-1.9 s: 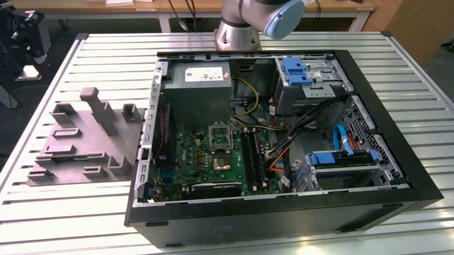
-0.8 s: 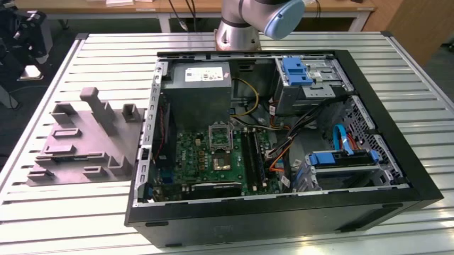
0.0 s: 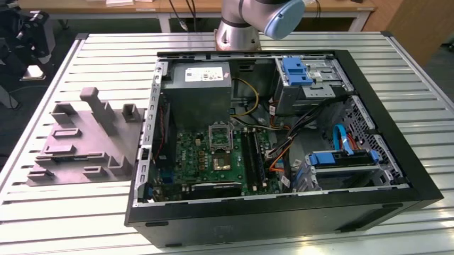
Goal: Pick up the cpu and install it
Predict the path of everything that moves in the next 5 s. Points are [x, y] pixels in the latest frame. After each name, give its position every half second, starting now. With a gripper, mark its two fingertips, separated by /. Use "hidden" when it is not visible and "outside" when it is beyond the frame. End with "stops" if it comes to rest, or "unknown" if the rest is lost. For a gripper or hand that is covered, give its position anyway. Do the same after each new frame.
square silver CPU chip: [33, 73] [34, 73] [36, 73] [37, 73] [39, 73] [41, 73] [42, 73] [44, 73] [45, 72] stops
gripper: [50, 76]/[27, 78] [52, 76]/[28, 77] [54, 76]/[31, 77] [55, 76]/[32, 77] [55, 76]/[32, 77] [57, 76]/[34, 77] [59, 76]/[36, 77] [61, 76]/[38, 77] [62, 76]/[39, 77] stops

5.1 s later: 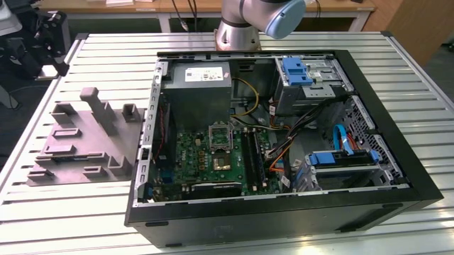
square silver CPU chip: [48, 72] [48, 72] [49, 72] [51, 72] [52, 72] [53, 72] [54, 72] stops

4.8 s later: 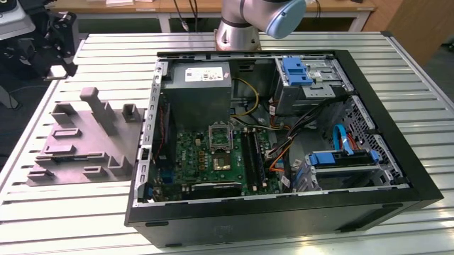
square silver CPU chip: [57, 72] [59, 72] [61, 72] [62, 72] [63, 72] [65, 72] [66, 72] [67, 72] [68, 72] stops
gripper: [73, 76]/[50, 77] [75, 76]/[52, 77] [75, 76]/[52, 77] [78, 76]/[56, 77] [80, 76]/[57, 77] [81, 75]/[58, 77] [82, 75]/[59, 77] [82, 75]/[59, 77] [84, 75]/[61, 77] [86, 75]/[63, 76] [88, 75]/[65, 76]

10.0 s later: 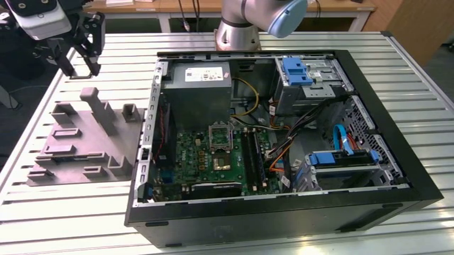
square silver CPU chip: [81, 72] [82, 72] [83, 72] [84, 72] [85, 72] [87, 72] [89, 72] [90, 72] [92, 72] stops
gripper: [96, 75]/[74, 76] [97, 75]/[74, 76] [98, 75]/[75, 76] [99, 75]/[77, 76] [101, 75]/[78, 76] [102, 75]/[80, 76] [104, 75]/[82, 76] [105, 75]/[83, 76] [107, 75]/[84, 76] stops

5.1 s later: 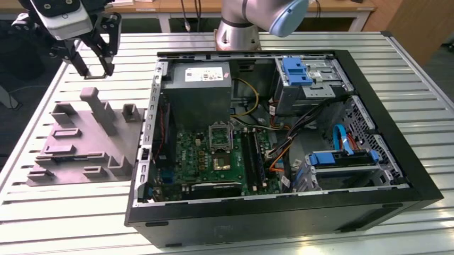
square silver CPU chip: [95, 72] [96, 73] [98, 73] [101, 73] [101, 74] [103, 74] [105, 75] [108, 75] [112, 75] stops
gripper: [110, 75]/[88, 76] [111, 76]/[88, 77] [113, 76]/[90, 77] [116, 77]/[93, 78] [117, 77]/[94, 79] [117, 78]/[95, 79] [119, 78]/[97, 80] [123, 78]/[101, 80] [127, 78]/[105, 79] stops

